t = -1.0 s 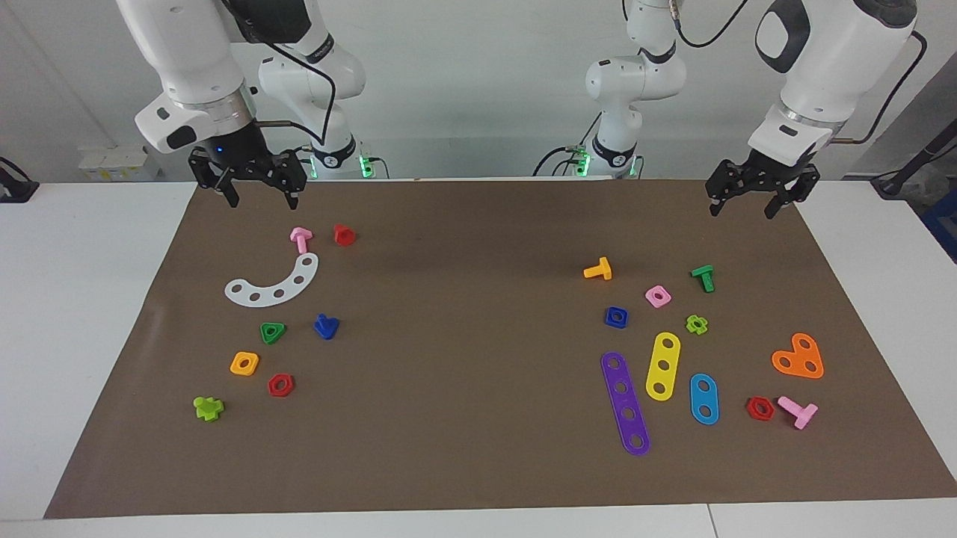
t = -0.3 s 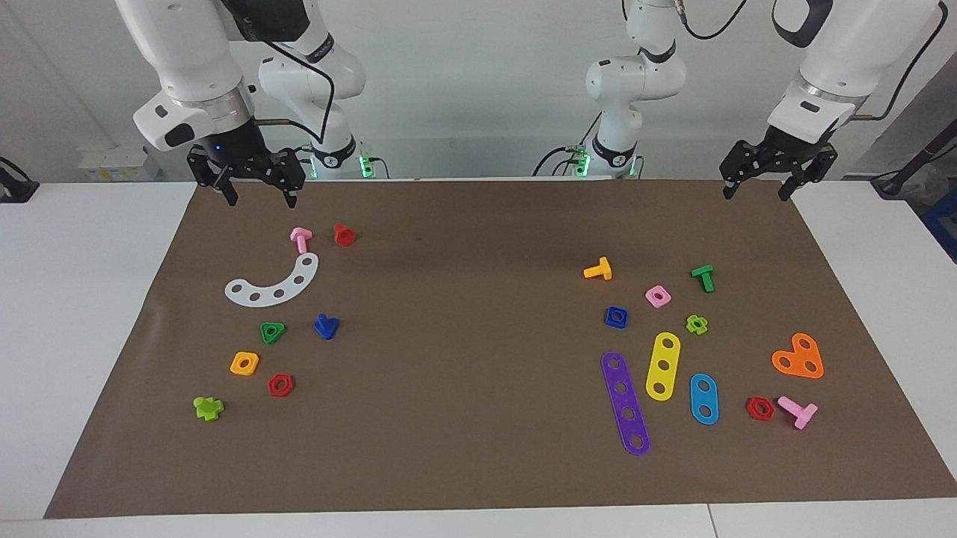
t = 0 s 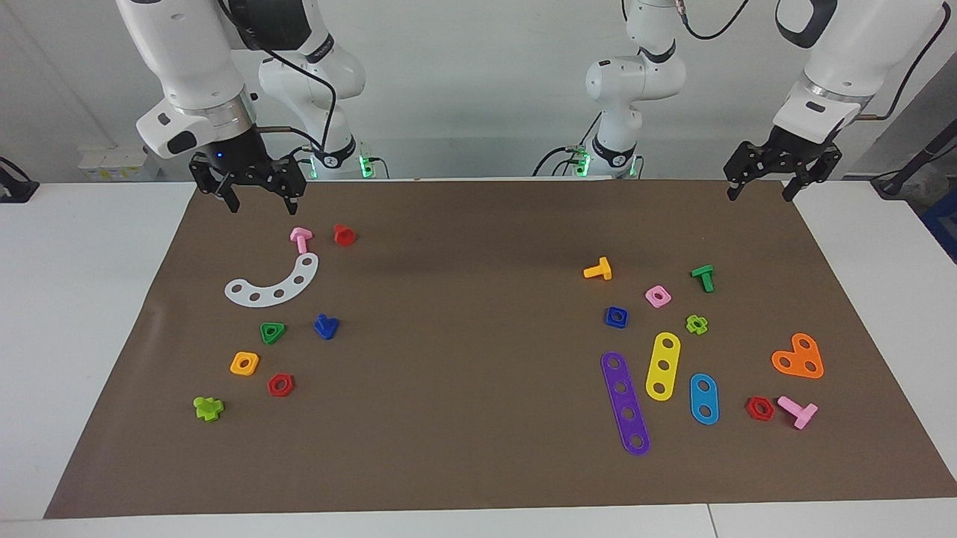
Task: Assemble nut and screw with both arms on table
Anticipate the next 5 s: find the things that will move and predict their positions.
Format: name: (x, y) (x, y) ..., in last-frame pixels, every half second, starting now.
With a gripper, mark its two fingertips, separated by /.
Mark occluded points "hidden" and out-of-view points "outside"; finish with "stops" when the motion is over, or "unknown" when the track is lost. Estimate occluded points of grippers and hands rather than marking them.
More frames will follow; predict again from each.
blue screw: (326, 326) (326, 326) (326, 326) (326, 326) (326, 326) (326, 326) (333, 326) (410, 307) (465, 285) stops
blue square nut: (616, 317) (616, 317) (616, 317) (616, 317) (616, 317) (616, 317) (616, 317) (622, 315) (626, 312) (600, 308) (567, 304)
robot's left gripper: (735, 196)/(787, 196) (726, 232)/(777, 232) (651, 290)/(696, 292) (607, 303)/(649, 312) (603, 305)/(642, 319) (601, 309)/(638, 323) (608, 313)/(627, 320) (613, 311)/(633, 315) (615, 310)/(636, 309) (588, 306)/(608, 304) (552, 303)/(572, 299)
robot's right gripper: (237, 208)/(291, 210) (252, 241)/(303, 243) (271, 280)/(319, 279) (293, 313)/(335, 311) (303, 318)/(338, 316) (311, 322)/(339, 319) (322, 322)/(331, 321) (406, 301)/(414, 300) (461, 281)/(469, 280) (467, 277)/(475, 277) (454, 277)/(477, 275)

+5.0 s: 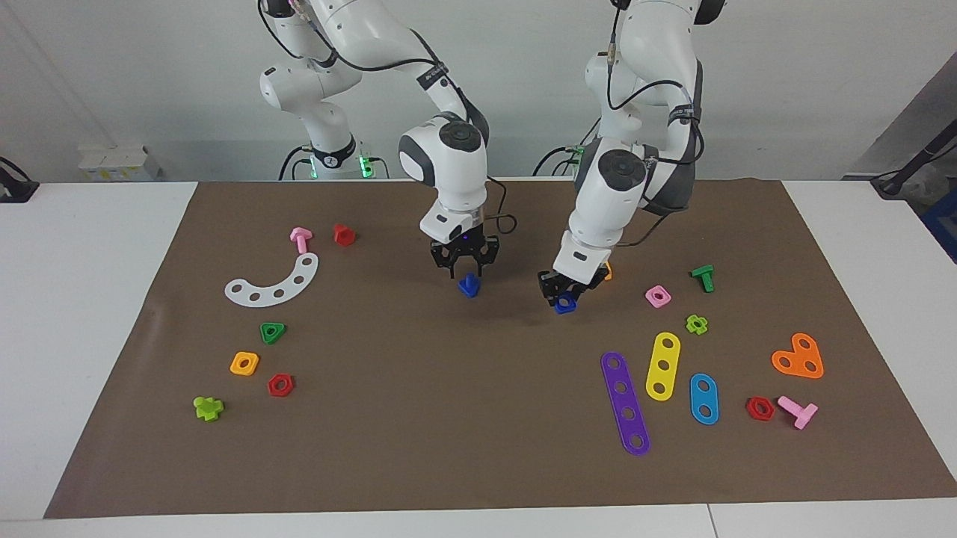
blue square nut: (565, 303) (521, 287) (485, 276) (470, 275) stops
robot's left gripper: (551, 303)/(570, 299) (504, 287)/(523, 282) (467, 273)/(486, 270) (455, 273)/(473, 269) (459, 278)/(478, 274) (461, 281)/(479, 277) (456, 283)/(485, 277) (498, 293)/(536, 282) (588, 267)/(629, 262) (669, 236)/(712, 234) (730, 218)/(779, 215)
robot's right gripper: (453, 277)/(477, 275) (381, 251)/(426, 252) (284, 229)/(334, 233) (233, 223)/(287, 230) (225, 223)/(280, 230) (224, 229)/(278, 233) (224, 228)/(278, 233) (223, 228)/(276, 233) (221, 220)/(276, 222) (221, 214)/(276, 216) (222, 211)/(277, 213)

